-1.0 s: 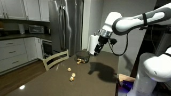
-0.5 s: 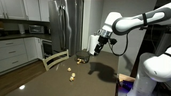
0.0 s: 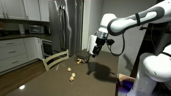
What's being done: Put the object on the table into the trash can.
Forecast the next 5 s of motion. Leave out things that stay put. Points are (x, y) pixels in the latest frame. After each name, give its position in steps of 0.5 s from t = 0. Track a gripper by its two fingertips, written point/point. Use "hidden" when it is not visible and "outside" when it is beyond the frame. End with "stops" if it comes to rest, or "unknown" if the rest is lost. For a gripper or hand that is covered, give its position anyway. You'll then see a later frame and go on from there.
gripper: (97, 55)/(94, 57) (93, 55)/(89, 58) (84, 59)/(80, 63) (79, 61)/(74, 65) (76, 60)/(71, 64) (75, 63)/(70, 67) (72, 66)/(67, 70) (70, 66)/(66, 70) (72, 66)/(67, 70) (72, 68)/(68, 71) (71, 69)/(69, 70)

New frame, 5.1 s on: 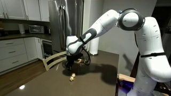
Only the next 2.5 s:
small crumpled orange-and-white wrapper: (69, 69) (74, 61) (79, 53) (83, 48) (84, 51) (84, 60)
gripper: (71, 69)/(69, 70) (71, 60)/(70, 61) (76, 48)/(75, 49) (84, 49)/(82, 49) (86, 51)/(84, 51) (87, 50)/(82, 50)

